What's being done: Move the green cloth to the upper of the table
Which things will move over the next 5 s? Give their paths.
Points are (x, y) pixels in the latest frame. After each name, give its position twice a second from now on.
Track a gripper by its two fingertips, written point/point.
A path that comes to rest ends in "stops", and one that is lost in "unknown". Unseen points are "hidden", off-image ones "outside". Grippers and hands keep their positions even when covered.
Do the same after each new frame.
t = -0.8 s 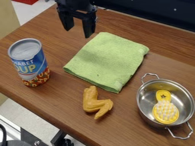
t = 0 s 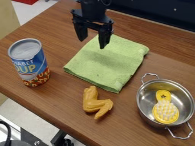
green cloth: (107, 61) (107, 61) (107, 61) (107, 61) (108, 60) (112, 56) (116, 51) (120, 48) (124, 45) (128, 43) (132, 45)
black robot gripper: (82, 41)/(102, 48) (91, 48)/(105, 54) (100, 56)/(108, 59) (106, 62)/(110, 64) (109, 65)/(112, 66) (113, 60)/(115, 61) (117, 55)/(120, 56) (122, 50)/(125, 51) (127, 45)/(129, 46) (132, 42)/(135, 43) (140, 45)/(142, 46)

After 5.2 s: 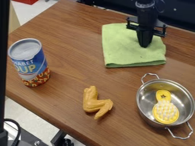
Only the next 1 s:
black robot gripper: (143, 47)/(145, 47) (125, 34)/(136, 36) (107, 22)/(126, 25)

